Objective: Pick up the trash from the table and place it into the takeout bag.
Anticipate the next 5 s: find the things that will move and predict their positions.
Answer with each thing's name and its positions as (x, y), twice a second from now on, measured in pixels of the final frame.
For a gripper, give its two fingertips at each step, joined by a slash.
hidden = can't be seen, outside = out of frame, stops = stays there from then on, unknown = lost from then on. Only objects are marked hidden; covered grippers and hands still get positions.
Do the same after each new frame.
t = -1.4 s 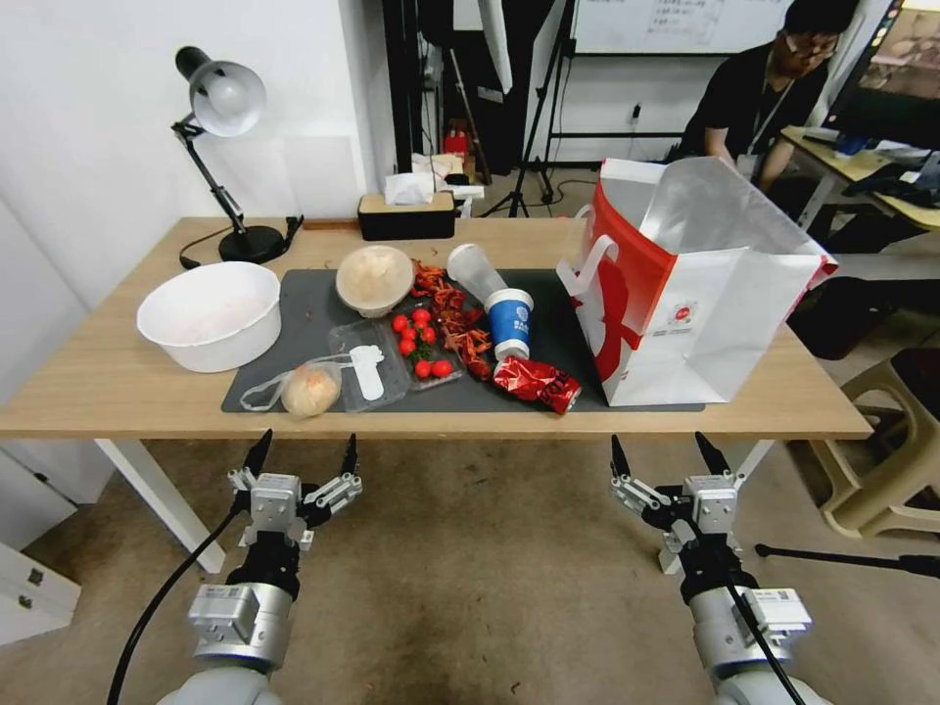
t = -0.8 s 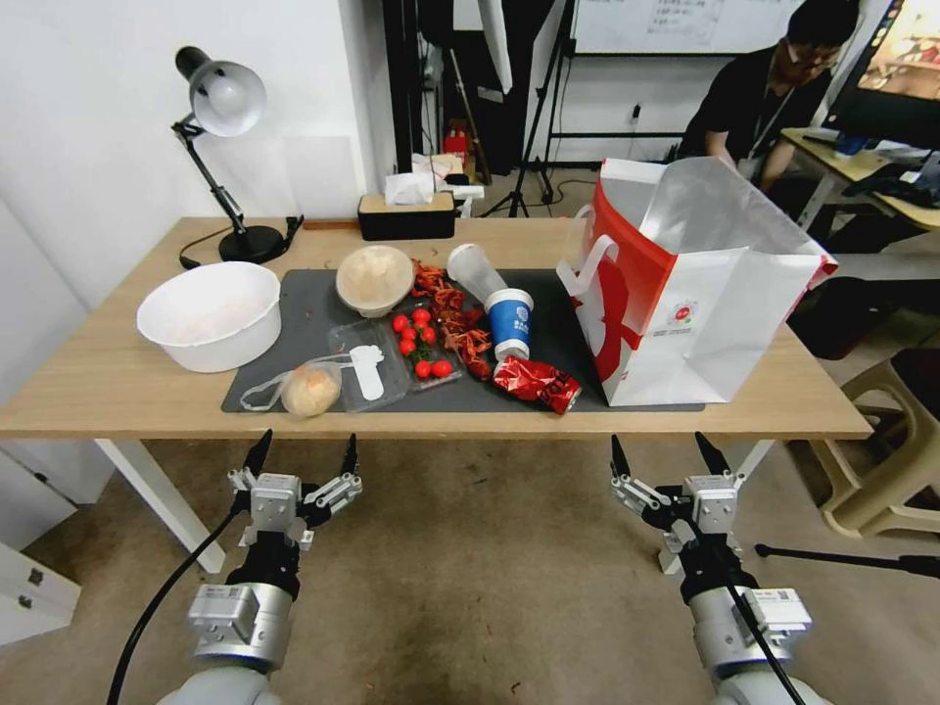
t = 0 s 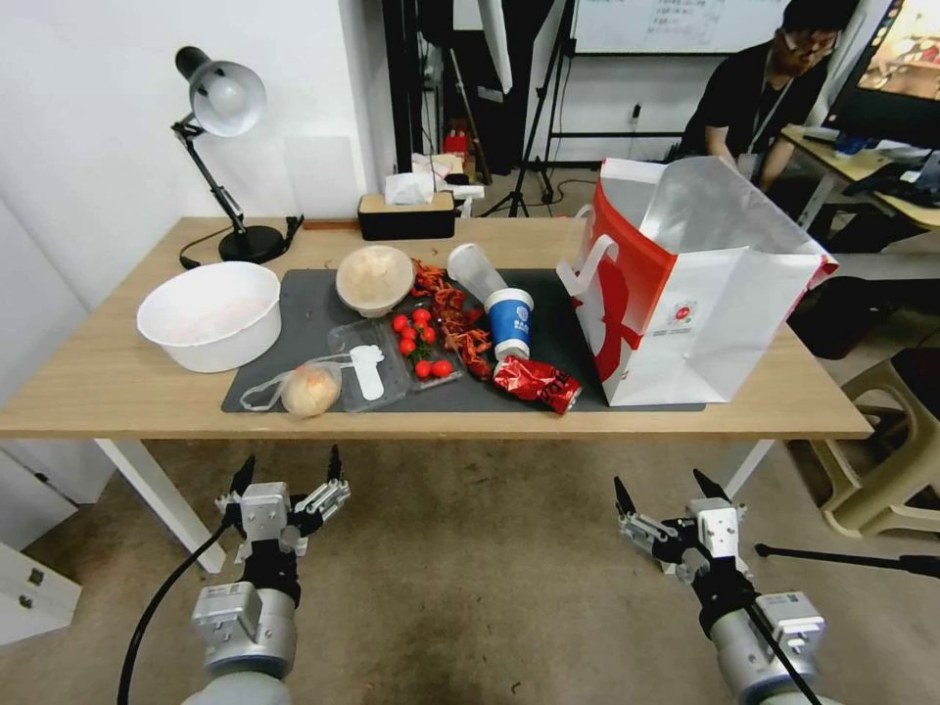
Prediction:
crushed red can: (536, 383) (536, 383) (536, 383) (536, 383) (536, 383) (538, 383) (540, 381) (550, 348) (570, 267) (590, 187) hidden
robot's left gripper: (255, 460)/(334, 449) (234, 499)/(315, 482) (234, 500)/(315, 483) (238, 499)/(318, 484) (247, 498)/(327, 485) (244, 500)/(324, 486) (235, 497)/(316, 482) (230, 494)/(312, 479) (225, 491)/(308, 475) stops
robot's right gripper: (693, 471)/(617, 478) (686, 463)/(611, 473) (683, 461)/(609, 472) (655, 429)/(587, 449) (582, 359)/(525, 390) (570, 348)/(517, 377) (573, 366)/(520, 393) (563, 376)/(529, 393) (546, 366)/(523, 375) (598, 193)/(570, 201) (748, 138)/(697, 144)

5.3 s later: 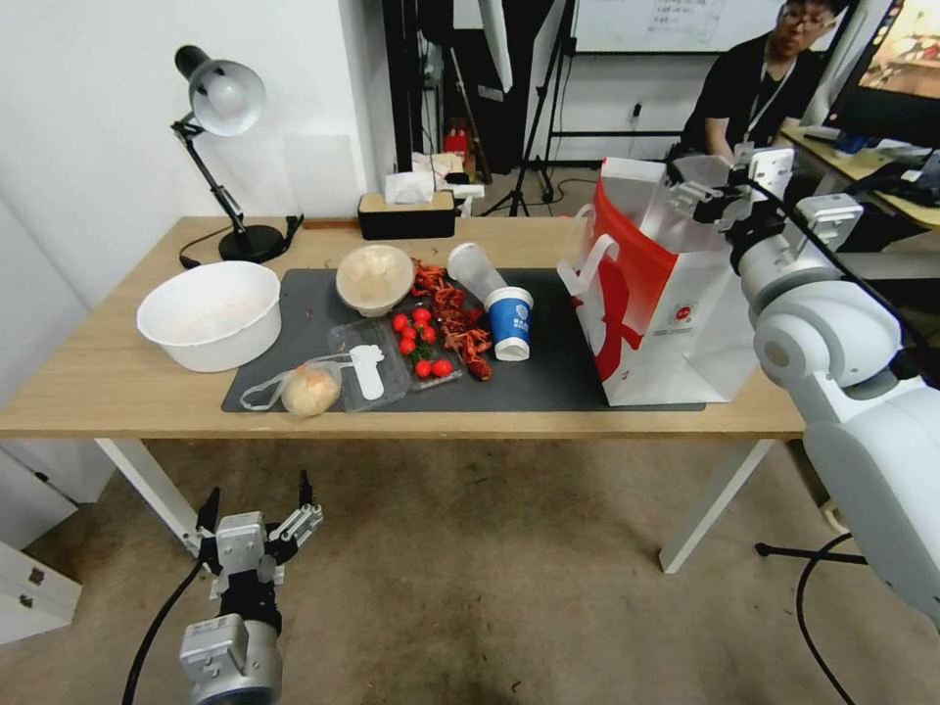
robot's left gripper: (221, 490)/(304, 473) (219, 488)/(303, 470) (226, 488)/(308, 471) (236, 487)/(317, 474) (238, 491)/(319, 478) (243, 491)/(324, 480) (237, 491)/(319, 480) (234, 493)/(316, 480) stops
robot's right gripper: (748, 151)/(672, 160) (683, 171)/(608, 185) (636, 314)/(566, 344) (677, 446)/(603, 455) (663, 456)/(591, 465) (603, 405)/(535, 422) (553, 375)/(488, 396) (541, 329)/(477, 341) (542, 314)/(483, 320) (537, 322)/(481, 326) (544, 334)/(488, 336)

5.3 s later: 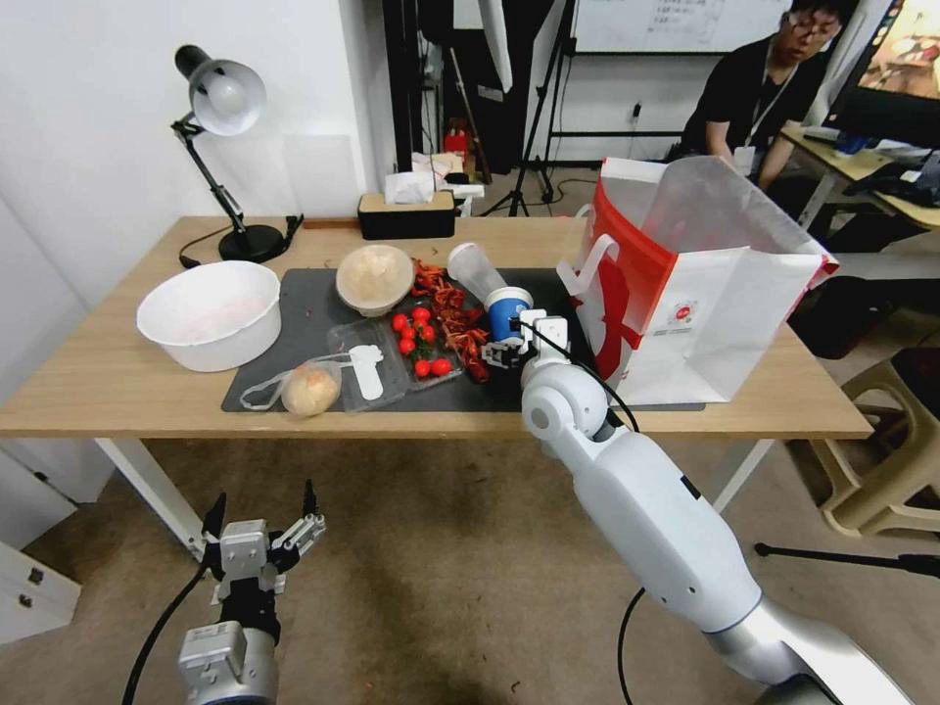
blue and white paper cup: (510, 323) (510, 323) (515, 317) (536, 270) (557, 223) hidden hidden hidden hidden hidden hidden
robot's right gripper: (546, 337)/(490, 339) (538, 342)/(492, 344) (527, 336)/(505, 336) (538, 290)/(530, 292) (573, 232)/(564, 235) (737, 159)/(725, 159) (748, 185)/(695, 187) (747, 185)/(661, 190) (683, 195)/(602, 207) (621, 287)/(548, 311) (641, 344)/(568, 360)

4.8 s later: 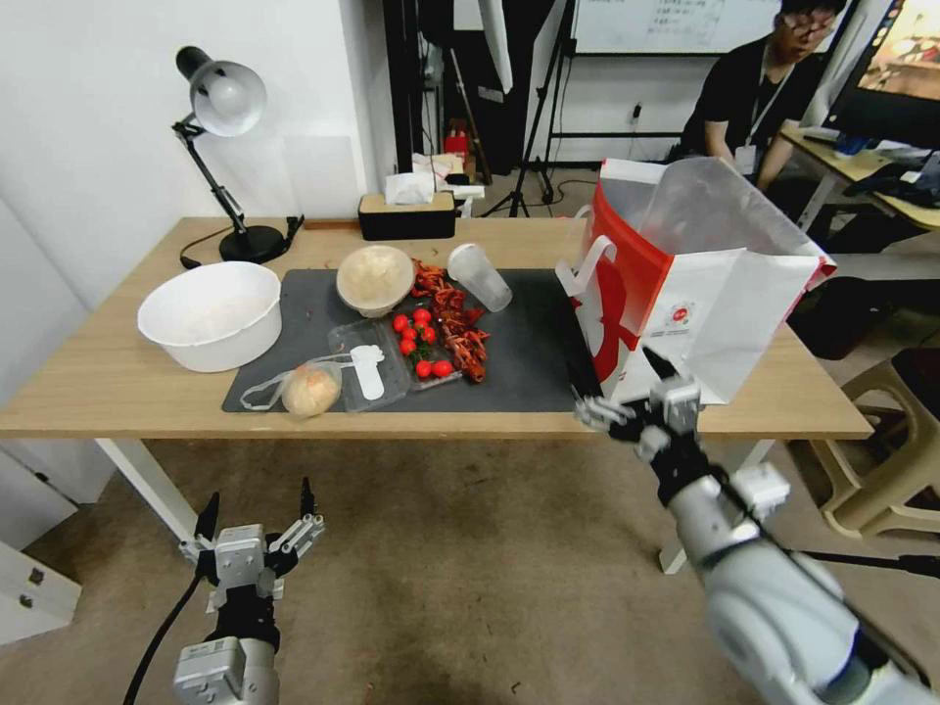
robot's right gripper: (634, 331)/(562, 350) (661, 391)/(587, 401) (655, 445)/(582, 450) (569, 354)/(506, 374) (547, 325)/(484, 340) (530, 287)/(469, 301) (515, 275)/(457, 289) (508, 265)/(451, 279) (505, 254)/(452, 268) (502, 257)/(451, 271) (511, 267)/(462, 280)

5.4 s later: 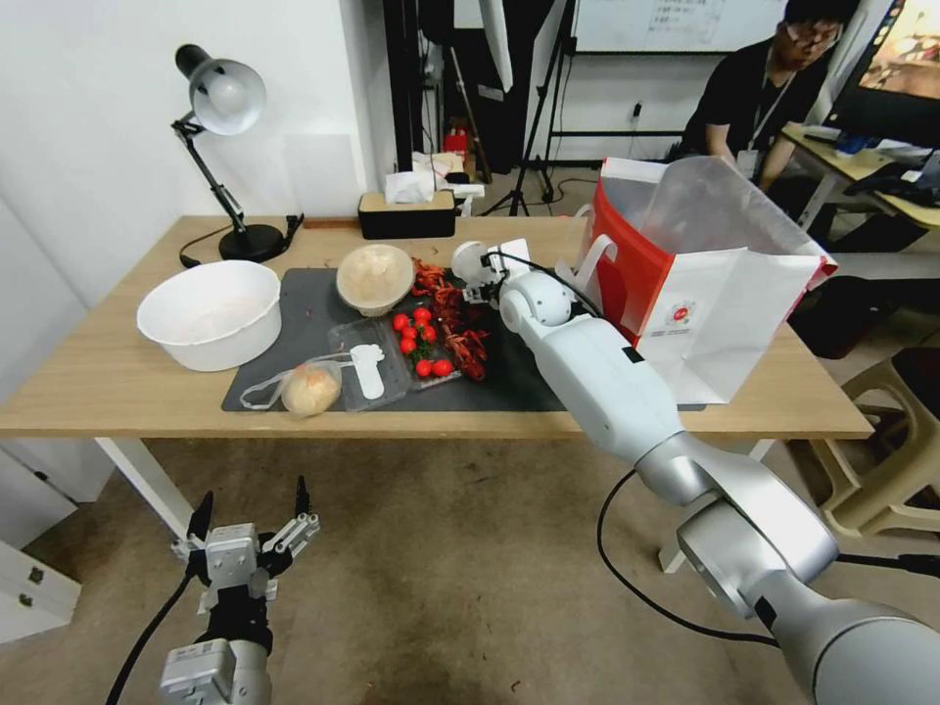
clear plastic cup: (480, 273) (485, 266) (489, 259) (538, 227) (616, 180) (695, 133) hidden hidden hidden hidden hidden
robot's left gripper: (215, 494)/(302, 479) (213, 492)/(301, 476) (215, 489)/(302, 474) (215, 488)/(302, 473) (213, 496)/(300, 480) (213, 488)/(301, 472) (209, 489)/(298, 472) (208, 488)/(297, 471) (210, 485)/(298, 469) (213, 484)/(301, 468) (218, 473)/(304, 457)
robot's right gripper: (515, 271)/(467, 283) (510, 277)/(470, 287) (499, 277)/(479, 282) (516, 230)/(507, 233) (555, 147)/(549, 148) (724, 150)/(708, 152) (744, 161)/(682, 168) (714, 157)/(630, 163) (626, 237)/(552, 251) (646, 334)/(573, 343) (688, 415)/(614, 416)

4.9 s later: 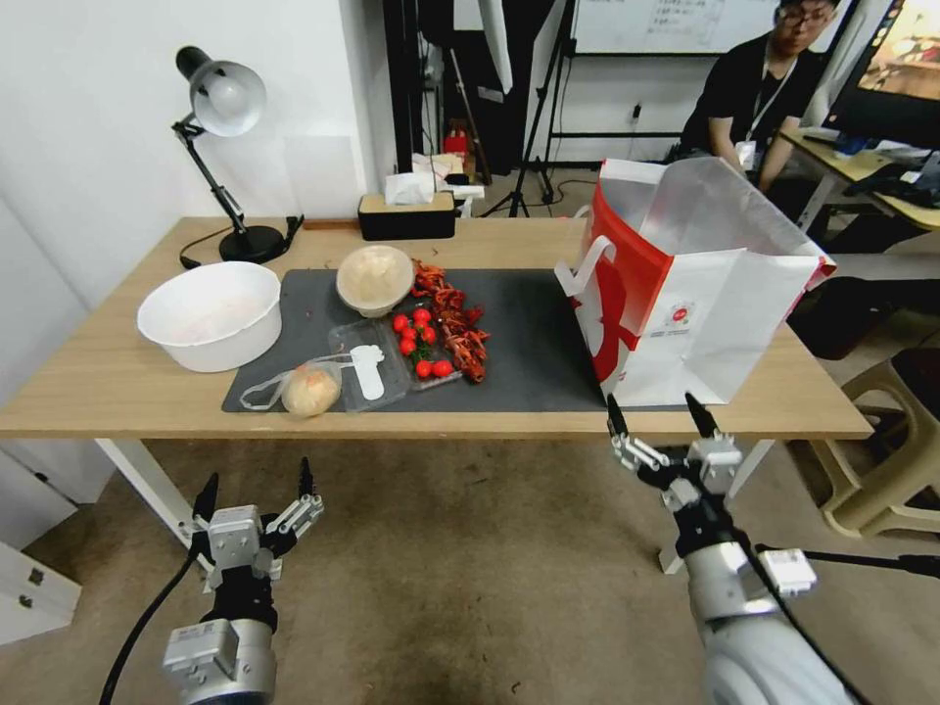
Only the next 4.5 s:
bun in a clear plastic bag: (307, 388) (307, 388) (307, 388) (307, 388) (302, 377) (296, 366) (331, 324) (525, 162) (665, 131) hidden
robot's left gripper: (219, 476)/(305, 460) (214, 451)/(299, 437) (225, 411)/(300, 399) (258, 378)/(323, 375) (276, 390)/(336, 387) (276, 393)/(319, 390) (297, 340)/(308, 340) (496, 161)/(500, 162) (693, 136)/(697, 138) (670, 181)/(699, 198)
robot's right gripper: (687, 397)/(612, 399) (668, 445)/(595, 445) (640, 430)/(570, 436) (641, 432)/(571, 438) (648, 432)/(577, 438) (652, 434)/(580, 439) (652, 432)/(580, 438) (660, 439)/(586, 443) (668, 439)/(593, 442) (662, 443)/(588, 447)

